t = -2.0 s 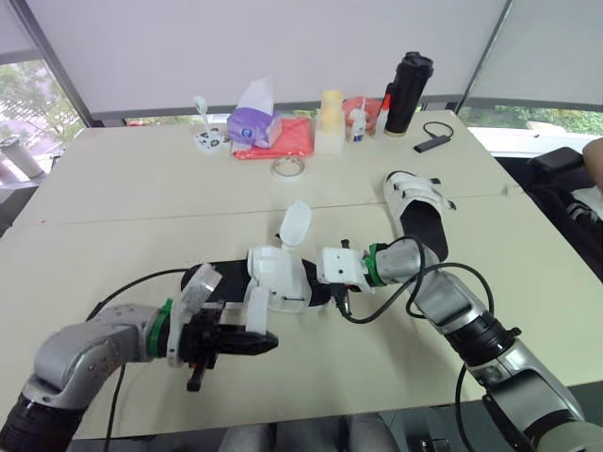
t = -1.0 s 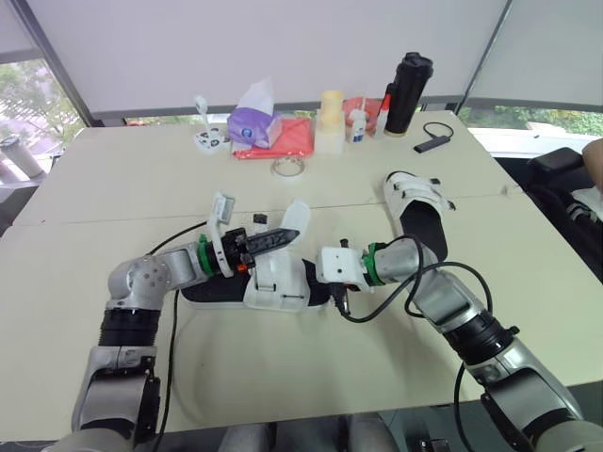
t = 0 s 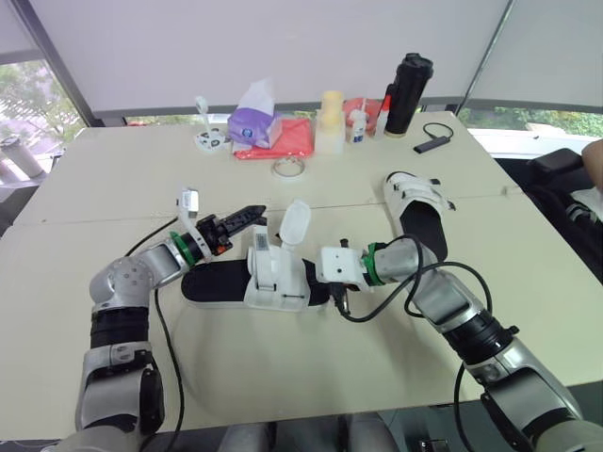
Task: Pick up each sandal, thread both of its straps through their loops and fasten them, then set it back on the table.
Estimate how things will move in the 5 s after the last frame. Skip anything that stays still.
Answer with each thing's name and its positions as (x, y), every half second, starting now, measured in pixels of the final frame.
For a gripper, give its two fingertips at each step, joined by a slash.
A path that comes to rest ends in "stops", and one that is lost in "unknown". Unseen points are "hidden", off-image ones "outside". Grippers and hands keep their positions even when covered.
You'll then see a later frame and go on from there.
white sandal with black insole: (256, 281) (256, 281) (255, 279) (257, 277) (259, 275) (259, 275) (260, 273) (264, 266) (264, 266) (263, 266) (259, 266)
left gripper: (266, 207)/(263, 213) (272, 227)/(269, 232) (275, 210)/(272, 215) (278, 212)/(275, 216) (281, 213)/(278, 218) (282, 213)/(279, 218) (281, 208)/(278, 212) (282, 200)/(279, 205) (287, 210)/(284, 215) (292, 215)/(288, 219) (279, 218)/(275, 222)

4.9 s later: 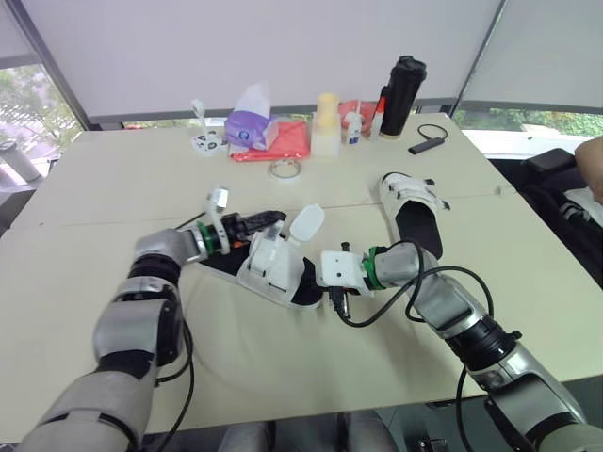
white sandal with black insole: (259, 266) (257, 266) (257, 266) (252, 276) (247, 287) (242, 297) (239, 301) stops
left gripper: (286, 216)/(282, 220) (251, 227)/(247, 230) (265, 279)/(261, 279) (268, 298)/(264, 296) (270, 304)/(267, 302) (278, 328)/(273, 325) (258, 337)/(253, 334) (237, 276)/(229, 269) (242, 247)/(236, 242) (247, 249)/(245, 247) (242, 256)/(239, 258)
right gripper: (304, 282)/(306, 289) (303, 283)/(305, 290) (303, 283)/(305, 290) (304, 282)/(306, 289) (296, 292)/(299, 298) stops

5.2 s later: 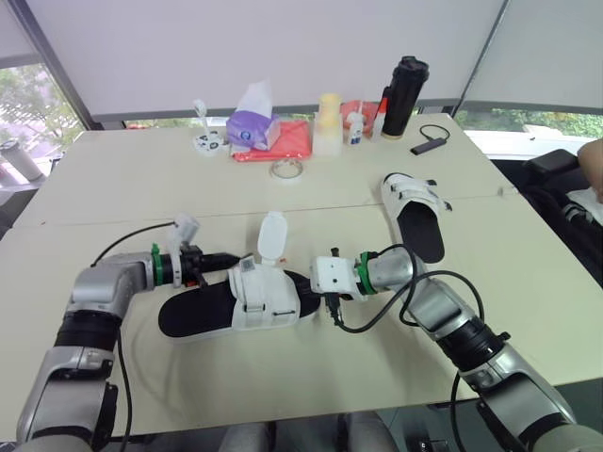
left gripper: (240, 259)/(237, 262) (239, 221)/(236, 224) (273, 215)/(269, 218) (284, 233)/(279, 235) (304, 212)/(298, 215) (297, 187)/(292, 191) (293, 187)/(290, 191) (296, 212)/(293, 214) (300, 240)/(298, 240) (314, 281)/(314, 277) (318, 291)/(318, 295)

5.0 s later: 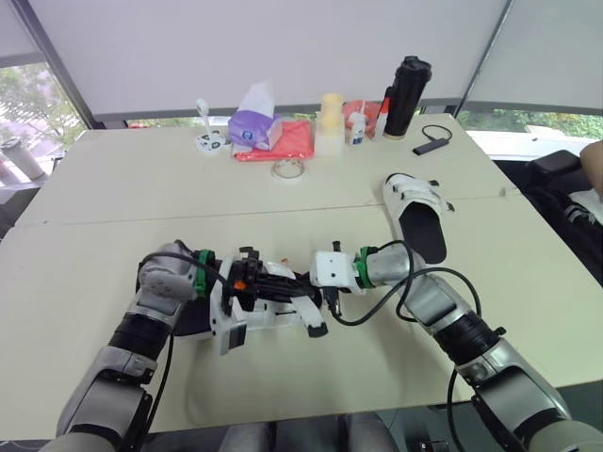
left gripper: (318, 291)/(318, 295) (288, 342)/(301, 324) (258, 394)/(285, 354) (220, 358)/(230, 311) (219, 253)/(197, 227) (220, 287)/(213, 282) (234, 348)/(226, 330) (270, 354)/(256, 330) (285, 354)/(273, 335) (289, 327)/(284, 322) (292, 289)/(288, 290)

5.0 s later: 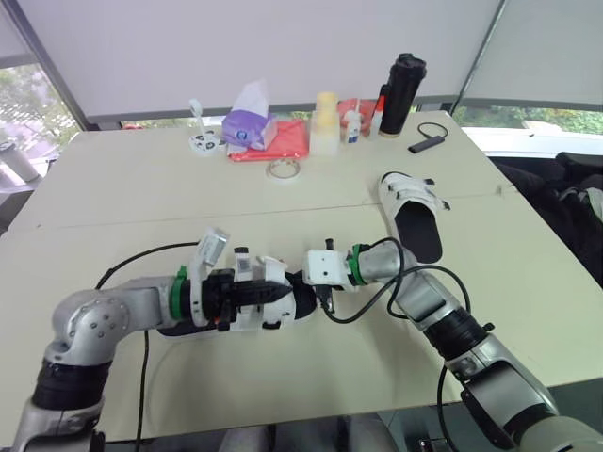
left gripper: (292, 289)/(288, 290) (292, 282)/(288, 284) (291, 275)/(287, 277) (295, 278)/(291, 281) (296, 283)/(292, 286) (297, 288)/(293, 291) (297, 295)/(293, 297) (294, 305)/(292, 306) (292, 317)/(291, 315) (289, 328)/(288, 325) (270, 333)/(264, 316)

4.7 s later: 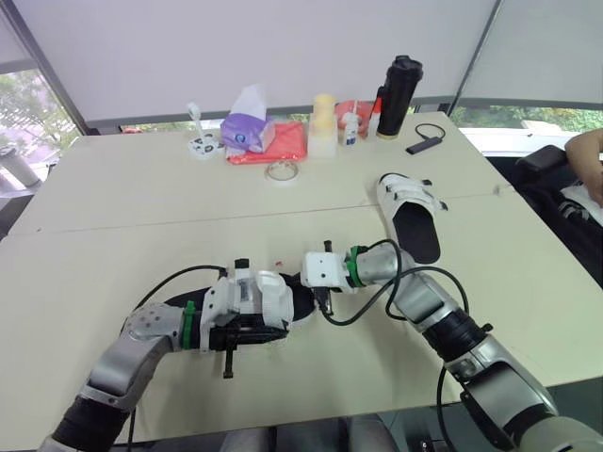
white sandal with black insole: (236, 309) (236, 305) (236, 304) (236, 300) (238, 295) stops
left gripper: (288, 332)/(286, 329) (258, 334)/(249, 308) (237, 373)/(230, 332) (260, 384)/(251, 339) (283, 371)/(270, 327) (288, 366)/(276, 328) (285, 347)/(284, 343) (273, 390)/(271, 385) (283, 336)/(281, 332) (286, 304)/(285, 302) (296, 290)/(286, 283)

